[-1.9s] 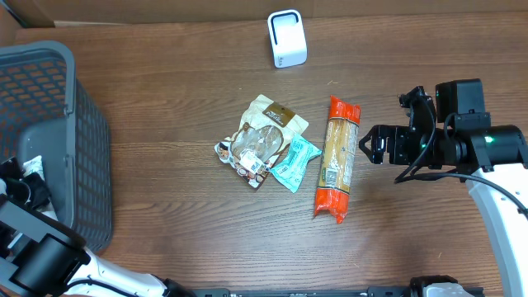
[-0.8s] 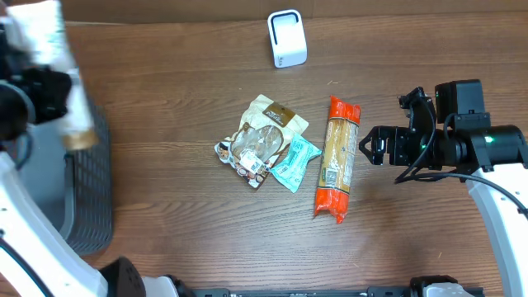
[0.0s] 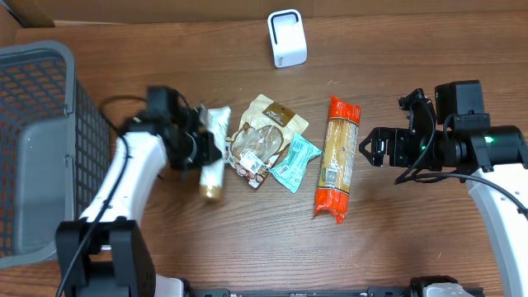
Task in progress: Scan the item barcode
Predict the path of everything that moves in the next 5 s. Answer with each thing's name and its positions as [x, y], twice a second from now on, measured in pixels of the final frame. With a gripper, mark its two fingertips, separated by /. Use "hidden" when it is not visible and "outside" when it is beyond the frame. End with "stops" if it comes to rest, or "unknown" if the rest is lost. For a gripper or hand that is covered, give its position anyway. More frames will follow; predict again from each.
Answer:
white tube with gold cap: [214, 153] [227, 170] [228, 174] stops
orange-ended spaghetti pack: [338, 158] [338, 158] [338, 158] [338, 158] [337, 158] [357, 152] [384, 143] [378, 149] [374, 143] [370, 138] [368, 142]
robot's left gripper: [216, 155]/[216, 155] [219, 169]/[238, 165] [206, 138]/[241, 132] [196, 137]/[233, 131] stops
robot's right gripper: [361, 149]/[398, 151] [356, 153]/[391, 157] [347, 160]/[370, 165] [340, 163]/[362, 168] [338, 165]/[349, 168] [347, 164]/[351, 165] [382, 145]/[387, 153] [372, 185]/[386, 193] [348, 180]/[364, 181] [342, 121]/[365, 121] [377, 103]/[405, 104]

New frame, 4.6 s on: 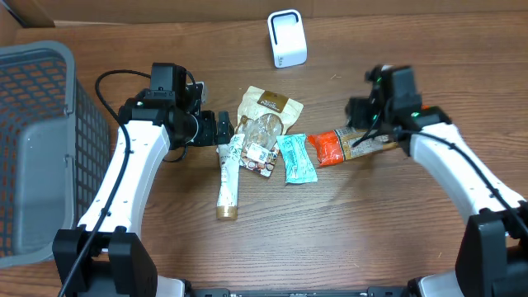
orange-ended spaghetti pack: [370, 137] [368, 143] [366, 149] [365, 155] [365, 155] [365, 155] [345, 168] [356, 165] [365, 162] [345, 167] [346, 167]
robot's right gripper: [348, 109]/[372, 109] [380, 106]/[408, 106] [392, 148]/[420, 154] [362, 179]/[382, 188] [374, 119]/[399, 117] [366, 143]/[387, 143] [345, 163]/[357, 163] [338, 163]/[341, 164] [369, 155]/[369, 155] [328, 168]/[356, 161] [327, 166]/[361, 158]

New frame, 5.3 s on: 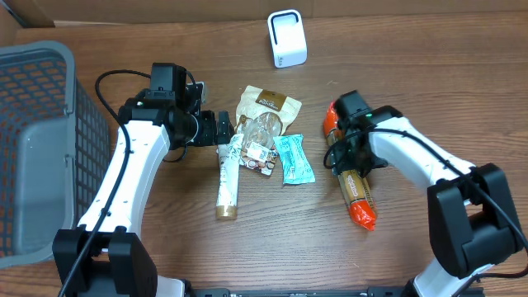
orange-ended spaghetti pack: [350, 166] [351, 165] [349, 162] [332, 150] [317, 109] [310, 66] [309, 48] [311, 44] [314, 40] [318, 37] [318, 48]
robot's right gripper: [339, 168]/[367, 163] [340, 174]/[366, 172] [342, 178]/[357, 178] [327, 167]/[331, 168] [312, 134]/[316, 134] [299, 76]/[303, 75] [305, 61]/[312, 59] [316, 35]/[321, 31] [327, 43]/[330, 40] [333, 41]/[337, 38] [332, 52]/[335, 48]

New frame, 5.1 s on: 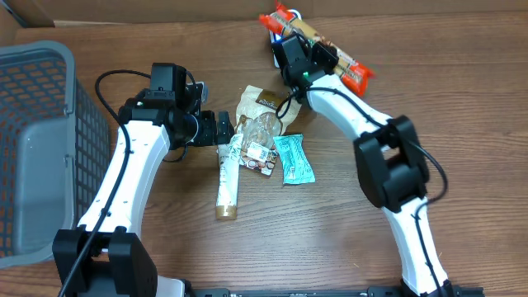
orange-ended spaghetti pack: [318, 50] [371, 41] [402, 72] [433, 104] [455, 129] [443, 132] stops
robot's left gripper: [194, 137]/[231, 132] [194, 137]/[231, 132] [194, 137]/[231, 132] [194, 137]/[231, 132] [194, 137]/[231, 132] [193, 135]/[230, 131] [155, 106]/[199, 101] [71, 102]/[123, 90] stops
robot's right gripper: [331, 57]/[334, 53] [367, 50]/[375, 50] [431, 89]/[435, 95] [436, 117]/[438, 122] [435, 134]/[439, 143] [424, 124]/[442, 149] [406, 117]/[432, 136] [330, 128]/[360, 130] [294, 150]/[322, 151] [295, 153]/[296, 153] [293, 159]/[293, 160]

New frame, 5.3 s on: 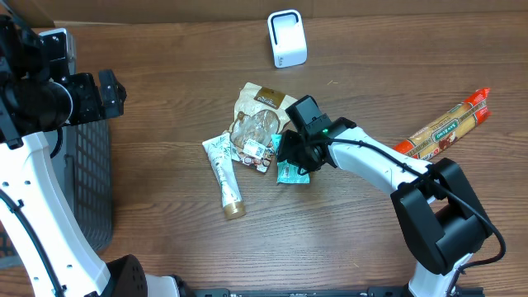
small teal packet: [290, 159] [304, 167] [304, 167] [304, 167] [307, 157] [308, 154] [309, 155] [311, 155] [313, 156] [316, 157] [319, 158]
robot's right gripper: [278, 155]/[296, 161] [284, 156]/[306, 156] [266, 176]/[287, 172] [265, 193]/[285, 190] [300, 173]/[322, 172] [314, 137]/[327, 138] [311, 149]/[312, 149] [314, 154]/[316, 154] [304, 160]/[323, 155] [311, 163]/[337, 155] [292, 185]/[318, 176]

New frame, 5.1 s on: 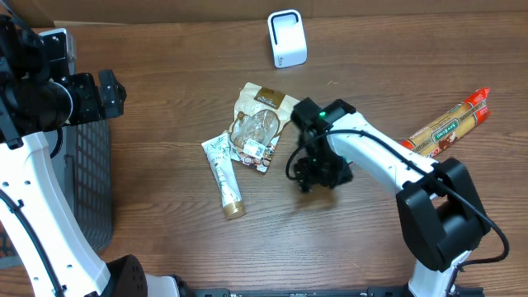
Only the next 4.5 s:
small teal packet: [319, 158] [328, 159] [329, 159] [329, 158] [327, 161] [327, 161] [325, 160] [321, 161] [321, 167] [317, 143]
robot's right gripper: [304, 192]/[331, 185] [349, 151]/[373, 156] [358, 161]/[377, 168] [329, 145]/[350, 145] [337, 135]/[365, 139] [335, 158]/[361, 164] [325, 159]/[347, 164] [327, 162]/[340, 164] [334, 170]/[335, 170] [330, 142]/[330, 142]

